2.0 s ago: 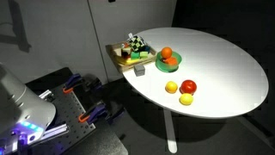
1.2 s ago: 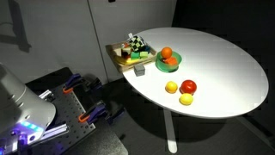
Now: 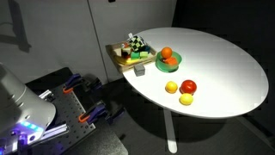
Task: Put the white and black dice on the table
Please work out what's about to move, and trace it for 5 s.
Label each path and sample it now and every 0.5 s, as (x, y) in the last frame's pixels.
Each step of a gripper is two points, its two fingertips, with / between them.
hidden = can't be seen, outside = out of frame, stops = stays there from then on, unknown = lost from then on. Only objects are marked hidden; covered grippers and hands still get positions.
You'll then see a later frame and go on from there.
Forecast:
gripper: (112, 2)/outside (112, 2)/outside (118, 7)/(105, 2) (125, 16)/(113, 10) (129, 25)/(119, 17) (129, 29)/(119, 20) (131, 28)/(121, 20) (135, 27)/(125, 19) (135, 25)/(126, 17) (135, 25)/(126, 18) (136, 29)/(126, 23)

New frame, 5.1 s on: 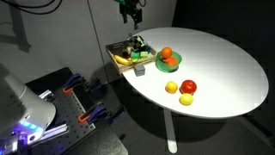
black and white checkered dice: (137, 43) (137, 43) (137, 43) (137, 43) (137, 43) (137, 43) (137, 43) (137, 44) (138, 44) (142, 44) (145, 43)
gripper: (136, 30)/(126, 24) (139, 34)/(129, 29) (140, 35)/(131, 30) (140, 35)/(131, 30) (140, 37)/(131, 32) (141, 38)/(131, 33) (141, 40)/(132, 35) (141, 43)/(132, 38) (141, 43)/(137, 41) (142, 42)/(141, 41) (146, 40)/(145, 39)

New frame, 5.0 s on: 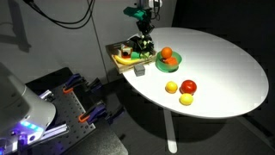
black and white checkered dice: (145, 43) (148, 41) (149, 41) (149, 43) (149, 47) (149, 54) (149, 60) (150, 67) (156, 74) (159, 77) (159, 77)
gripper: (146, 40)/(145, 39) (148, 39)/(147, 38) (150, 38)/(149, 37) (150, 39)/(149, 39) (149, 44)/(148, 44) (149, 52)/(148, 51) (150, 56)/(149, 55) (152, 62)/(149, 60) (155, 63)/(147, 56) (156, 56)/(147, 49) (157, 45)/(148, 38)

